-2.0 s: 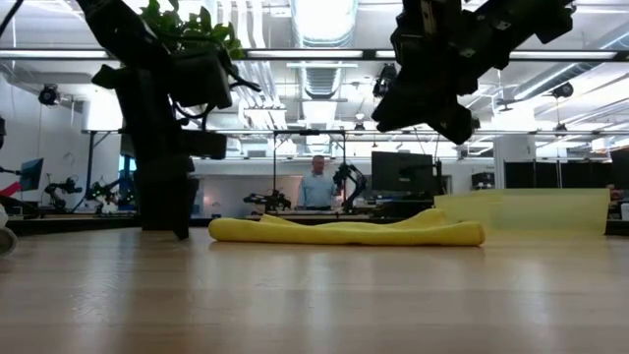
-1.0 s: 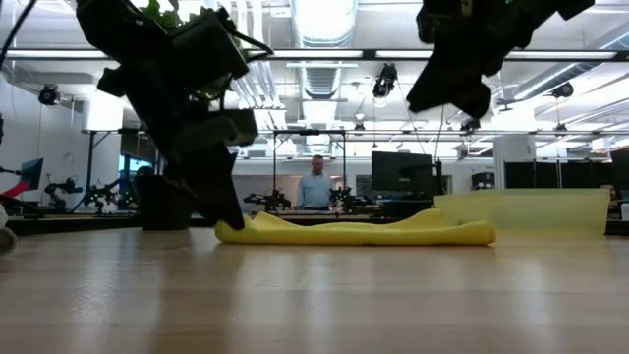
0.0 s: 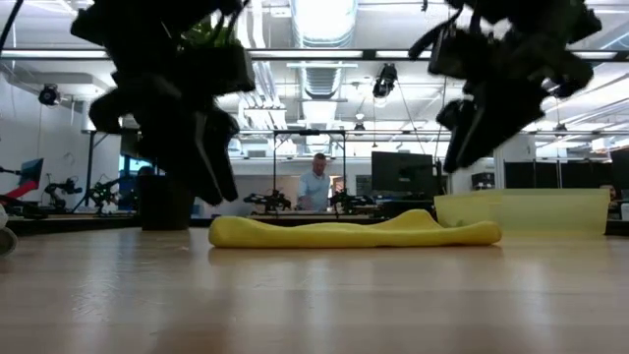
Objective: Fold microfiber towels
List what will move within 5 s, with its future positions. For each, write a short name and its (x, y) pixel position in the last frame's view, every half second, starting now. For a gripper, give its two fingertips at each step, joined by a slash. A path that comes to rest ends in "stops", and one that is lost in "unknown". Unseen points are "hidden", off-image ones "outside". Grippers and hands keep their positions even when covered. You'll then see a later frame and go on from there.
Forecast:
yellow microfiber towel: (355, 233) (355, 233) (355, 233) (356, 233) (355, 228) (340, 208) (321, 210) (303, 215) (296, 216) (297, 215) (300, 219)
robot's left gripper: (237, 182)/(224, 184) (237, 233)/(225, 240) (231, 231)/(217, 238) (224, 232)/(211, 237) (206, 216)/(206, 216) (213, 162)/(213, 162) (209, 174)/(209, 174) (203, 184)/(203, 184) (194, 192)/(194, 192) (203, 186)/(203, 186) (203, 177)/(210, 184)
robot's right gripper: (460, 170)/(448, 174) (472, 215)/(455, 215) (493, 244)/(475, 239) (495, 252)/(482, 249) (490, 232)/(490, 232) (477, 204)/(477, 204) (437, 192)/(437, 192) (403, 198)/(403, 198) (397, 209)/(397, 209) (390, 202)/(390, 202) (397, 212)/(399, 211)

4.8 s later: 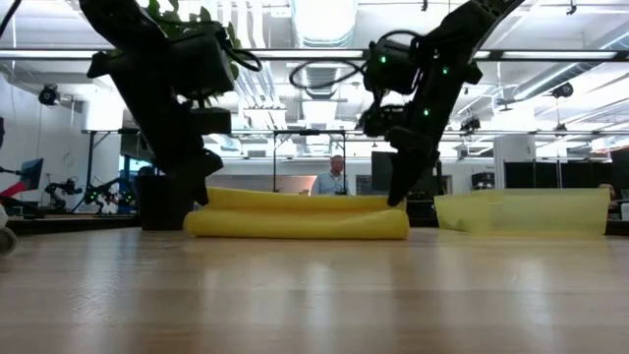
yellow microfiber towel: (298, 215) (304, 224) (320, 225) (371, 226) (398, 227) (396, 227) (378, 228) (340, 232) (319, 234) stops
robot's left gripper: (202, 187)/(204, 189) (204, 174)/(214, 181) (194, 218)/(194, 218) (265, 229)/(266, 229) (318, 153)/(318, 153) (381, 142)/(381, 142) (400, 217)/(400, 217) (336, 228)/(336, 228) (340, 146)/(340, 146) (290, 40)/(290, 40) (193, 16)/(193, 16)
robot's right gripper: (392, 206)/(393, 206) (391, 181)/(396, 181) (387, 117)/(393, 122) (413, 99)/(415, 104) (430, 86)/(431, 91) (457, 59)/(458, 66) (481, 25)/(484, 34) (473, 27)/(475, 35) (466, 30)/(468, 37) (431, 21)/(434, 26) (389, 39)/(391, 46)

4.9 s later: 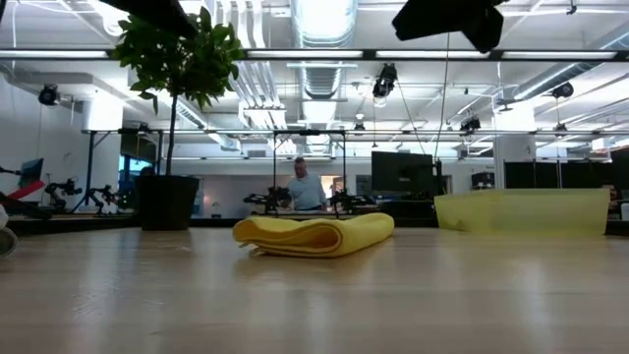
yellow microfiber towel: (316, 234) (316, 234) (316, 234) (316, 234) (316, 235) (320, 234) (322, 229) (319, 218) (316, 209) (313, 208) (310, 207)
robot's left gripper: (200, 15)/(200, 15) (177, 80)/(177, 80) (149, 108)/(149, 108) (142, 125)/(142, 125) (154, 128)/(154, 128) (181, 165)/(181, 166) (220, 153)/(205, 165) (244, 162)/(227, 176) (256, 172)/(247, 180) (271, 174)/(268, 189) (270, 181)/(270, 182)
robot's right gripper: (395, 29)/(397, 36) (360, 101)/(348, 107) (351, 197)/(327, 179) (358, 242)/(326, 220) (344, 271)/(321, 252) (327, 253)/(326, 252) (314, 211)/(313, 211) (305, 176)/(305, 176) (302, 163)/(302, 163) (290, 154)/(290, 154) (291, 155)/(291, 155)

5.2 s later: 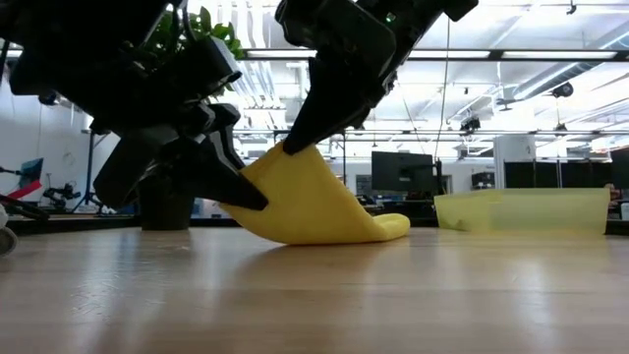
yellow microfiber towel: (310, 206) (300, 218) (295, 208) (297, 217) (298, 208) (287, 196) (299, 194) (311, 192) (326, 194) (346, 202) (348, 201)
robot's left gripper: (267, 185)/(266, 185) (248, 199)/(248, 199) (247, 165)/(247, 165) (228, 168)/(228, 168) (231, 124)/(231, 124) (229, 92)/(229, 92) (244, 111)/(244, 111) (247, 101)/(247, 101) (318, 130)/(318, 130) (336, 151)/(336, 151) (336, 149)/(336, 149)
robot's right gripper: (290, 148)/(291, 148) (315, 138)/(319, 142) (302, 223)/(302, 223) (320, 216)/(320, 216) (339, 249)/(339, 249) (317, 243)/(317, 243) (312, 217)/(313, 217) (381, 121)/(382, 121) (408, 104)/(408, 104) (419, 113)/(419, 113) (403, 190)/(403, 190)

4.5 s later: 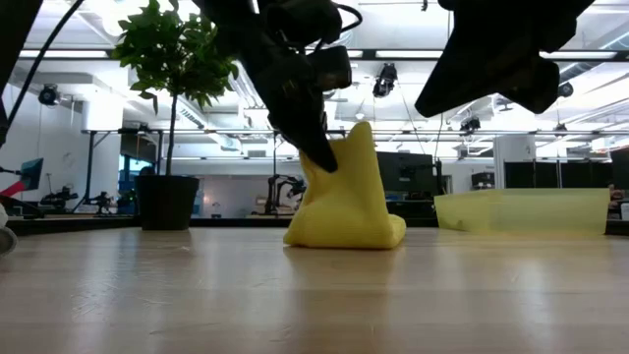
yellow microfiber towel: (346, 202) (348, 201) (350, 199) (354, 199) (360, 206) (319, 205) (275, 185) (294, 166) (309, 168) (318, 182) (325, 209)
robot's left gripper: (336, 151)/(336, 151) (336, 149)/(336, 149) (338, 142)/(338, 142) (346, 139)/(346, 139) (330, 145)/(330, 145) (273, 135)/(273, 135) (235, 98)/(235, 98) (273, 80)/(273, 80) (287, 85)/(287, 85) (320, 90)/(320, 90) (324, 175)/(324, 175)
robot's right gripper: (419, 113)/(419, 113) (403, 190)/(403, 190) (388, 214)/(389, 214) (392, 243)/(392, 243) (397, 229)/(398, 229) (380, 231)/(380, 231) (331, 231)/(331, 231) (381, 172)/(381, 172) (373, 208)/(373, 208) (359, 242)/(360, 242) (359, 242)/(359, 242)

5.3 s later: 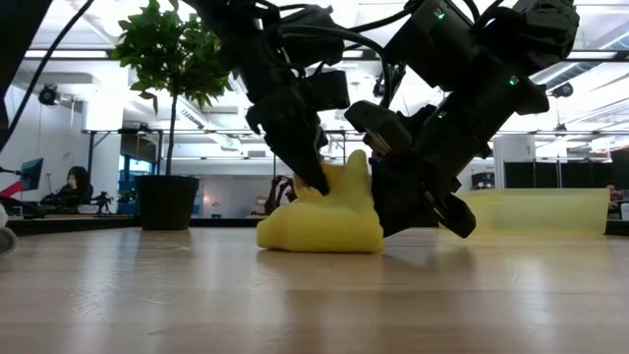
yellow microfiber towel: (324, 216) (325, 220) (325, 223) (327, 226) (330, 226) stops
robot's left gripper: (328, 176)/(328, 176) (332, 200)/(332, 200) (325, 202)/(324, 204) (316, 159)/(313, 158) (311, 158)/(311, 158) (319, 123)/(319, 123) (324, 152)/(324, 152) (323, 175)/(323, 175) (319, 183)/(319, 183) (312, 218)/(312, 218) (315, 221)/(315, 221)
robot's right gripper: (358, 242)/(358, 242) (358, 242)/(358, 242) (358, 242)/(358, 242) (365, 233)/(365, 233) (387, 171)/(387, 171) (350, 164)/(356, 173) (356, 198)/(365, 202) (362, 205)/(369, 209) (369, 208)/(354, 188) (350, 264)/(341, 221) (361, 264)/(356, 238)

